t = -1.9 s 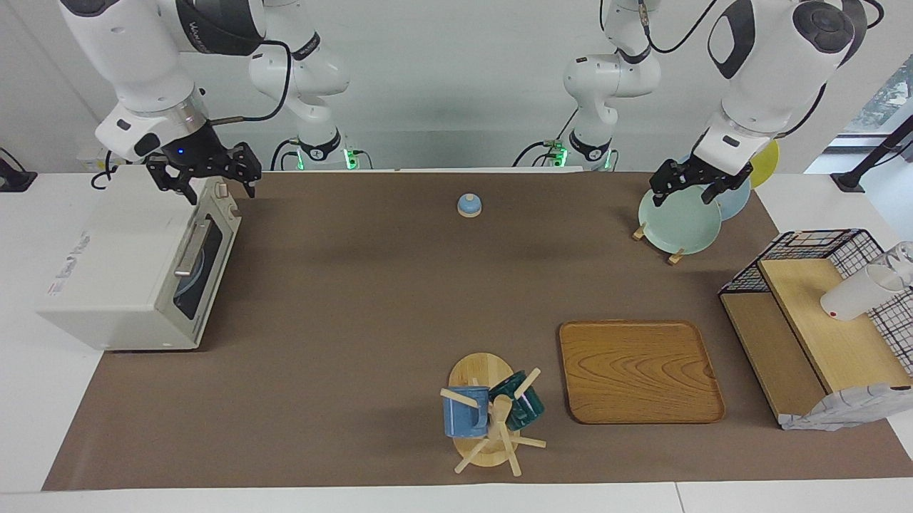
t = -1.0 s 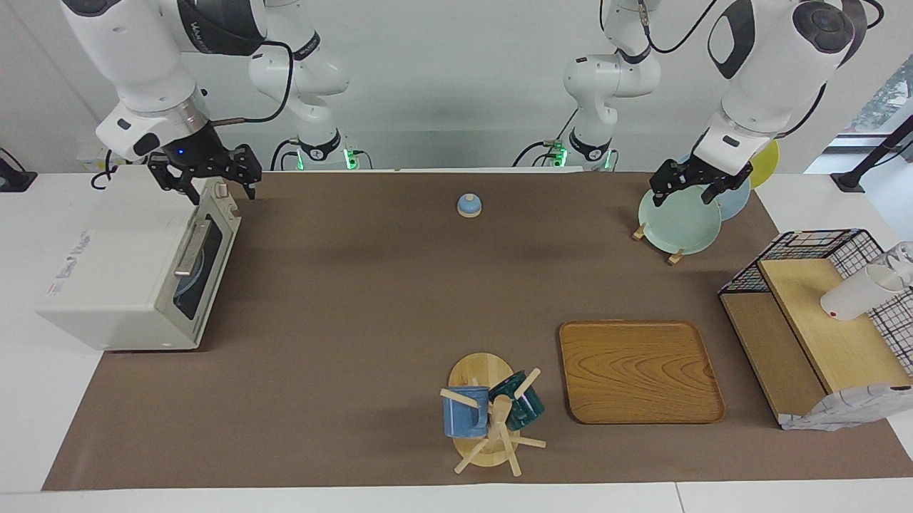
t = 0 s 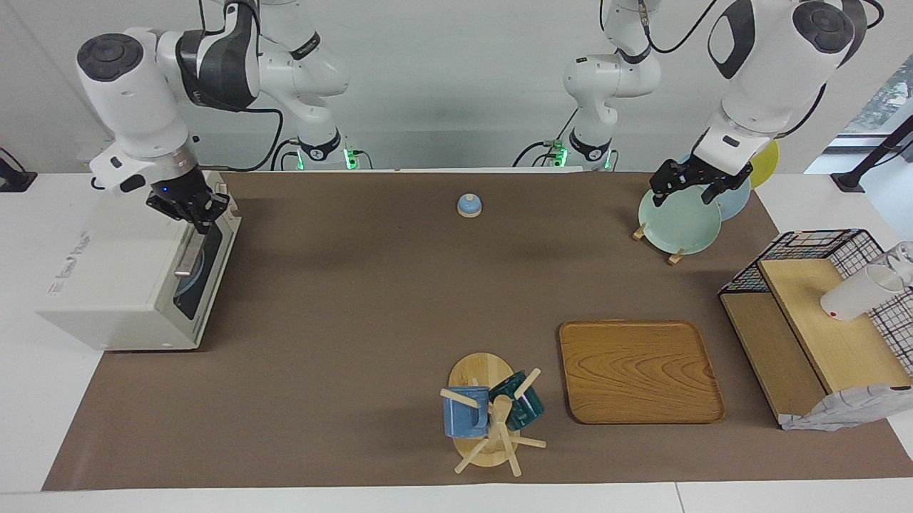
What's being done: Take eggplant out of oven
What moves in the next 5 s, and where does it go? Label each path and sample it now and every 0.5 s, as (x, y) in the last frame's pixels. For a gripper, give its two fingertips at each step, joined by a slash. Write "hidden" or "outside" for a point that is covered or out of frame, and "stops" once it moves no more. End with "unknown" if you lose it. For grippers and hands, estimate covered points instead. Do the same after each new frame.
toaster oven door: (197, 274) (197, 274) (197, 274) (197, 274) (198, 274) (208, 273) (222, 275) (239, 282) (245, 286) stops
light blue plate: (173, 269) (173, 269) (173, 269) (173, 269) (173, 269) (175, 268) (182, 268) (192, 269) stops
purple eggplant: hidden hidden hidden hidden hidden hidden (177, 266) (188, 266) (195, 268) stops
robot's right gripper: (204, 230)/(204, 230) (198, 238)/(199, 238) (202, 243)/(202, 243) (202, 244)/(202, 244) (206, 245)/(206, 245) (227, 250)/(227, 250) (259, 266)/(259, 266) (277, 285)/(277, 285) (285, 294)/(286, 294) stops

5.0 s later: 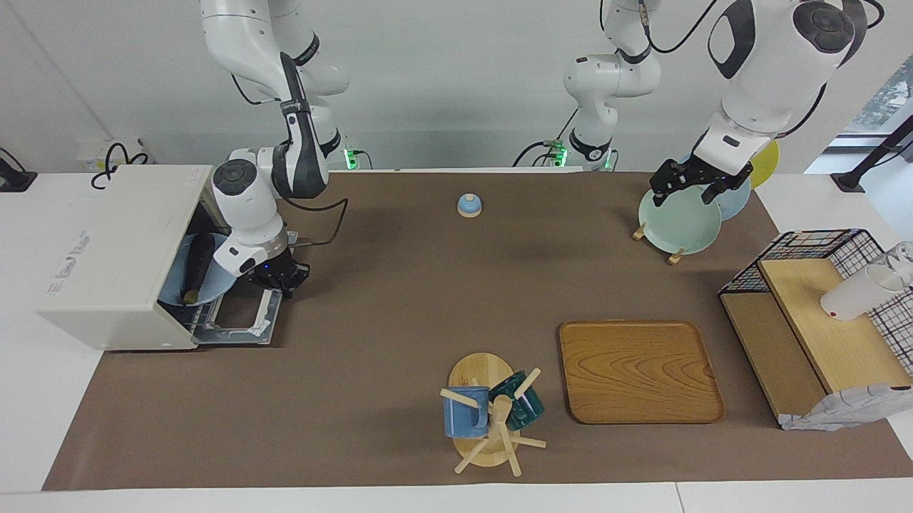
light blue plate: (197, 271) (196, 271) (195, 271) (200, 271) (204, 271) (206, 271) (208, 271) (228, 280) (286, 275) (376, 251) (437, 256)
purple eggplant: (197, 268) (195, 268) (194, 268) (205, 270) (211, 271) (211, 271) (213, 272) (222, 288) (268, 290) (358, 264) (421, 266)
robot's left gripper: (660, 202)/(706, 198) (660, 202)/(706, 198) (660, 202)/(706, 198) (660, 202)/(706, 198) (660, 202)/(706, 198) (660, 202)/(706, 198) (660, 202)/(706, 198) (660, 202)/(706, 198) (662, 202)/(708, 199) (676, 205)/(721, 201) (687, 208)/(732, 202)
robot's right gripper: (288, 296)/(288, 296) (285, 292)/(286, 292) (283, 291)/(283, 291) (283, 288)/(283, 288) (269, 282)/(288, 280) (235, 274)/(260, 272) (241, 281)/(258, 279) (252, 276)/(255, 275) (336, 257)/(337, 257) (411, 235)/(412, 235) (482, 249)/(483, 249)

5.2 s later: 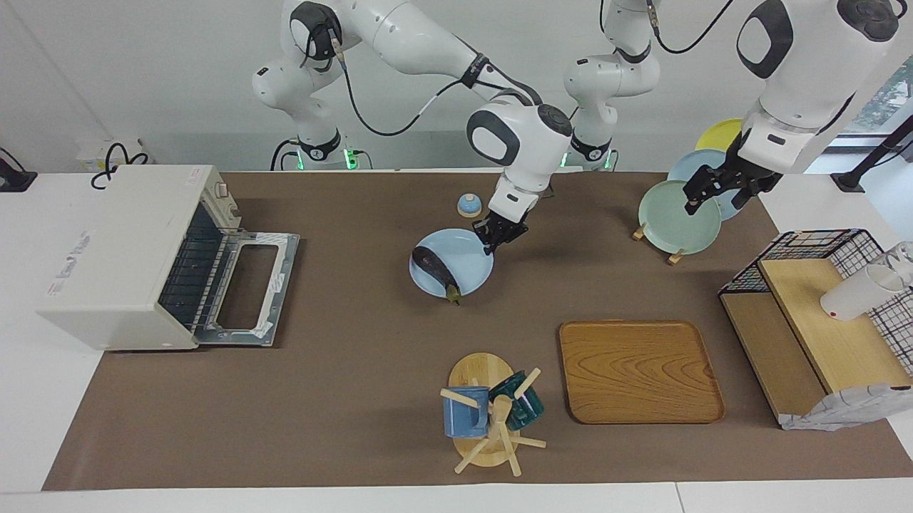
toaster oven door: (248, 288) (248, 288) (248, 288) (248, 288) (248, 288) (248, 288) (248, 288) (248, 288) (247, 287) (239, 283) (220, 274)
purple eggplant: (437, 272) (446, 282) (453, 286) stops
robot's left gripper: (693, 210)/(737, 203) (699, 211)/(742, 204) (699, 211)/(742, 204) (681, 219)/(721, 207) (581, 242)/(611, 221) (506, 272)/(525, 245) (463, 289)/(477, 260) (451, 299)/(462, 269) stops
robot's right gripper: (487, 254)/(488, 254) (494, 264)/(495, 264) (487, 264)/(502, 262) (392, 262)/(393, 262) (333, 276)/(334, 276) (307, 282)/(307, 282) (298, 287)/(299, 287) (293, 290)/(293, 290) (289, 292)/(290, 292) (282, 283)/(282, 283) (250, 261)/(251, 261)

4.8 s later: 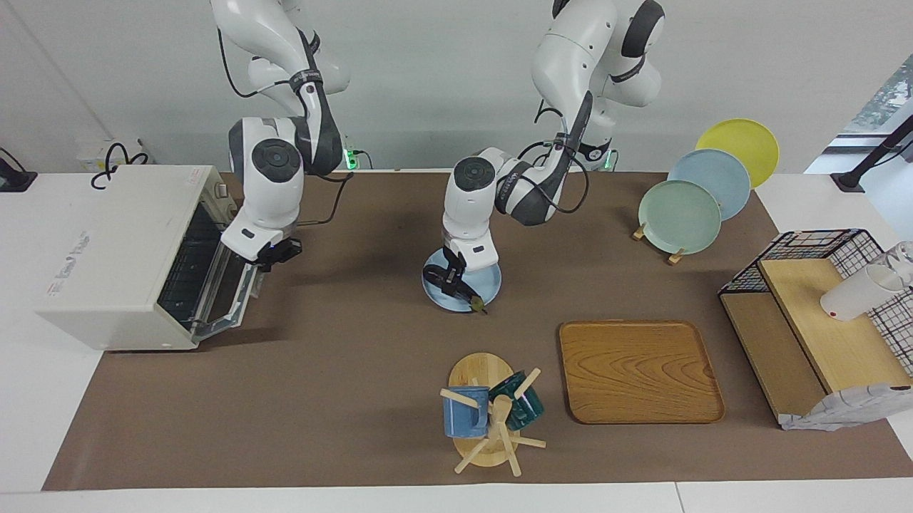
toaster oven door: (228, 276) (208, 273) (198, 273) stops
purple eggplant: (454, 286) (469, 288) (508, 293) (589, 314) (629, 350) (633, 366) (631, 371) stops
robot's left gripper: (451, 295)/(460, 273) (456, 291)/(460, 282) (504, 299)/(509, 289) (588, 320)/(599, 314) (630, 350)/(642, 347) (631, 366)/(644, 364) (626, 364)/(652, 361) (644, 332)/(686, 327) (666, 262)/(712, 257) (652, 212)/(695, 206) (649, 190)/(694, 185)
robot's right gripper: (264, 268)/(264, 268) (222, 252)/(223, 252) (199, 244)/(200, 244) (214, 216)/(214, 216) (218, 217)/(245, 215) (203, 212)/(255, 207) (202, 209)/(254, 205) stops

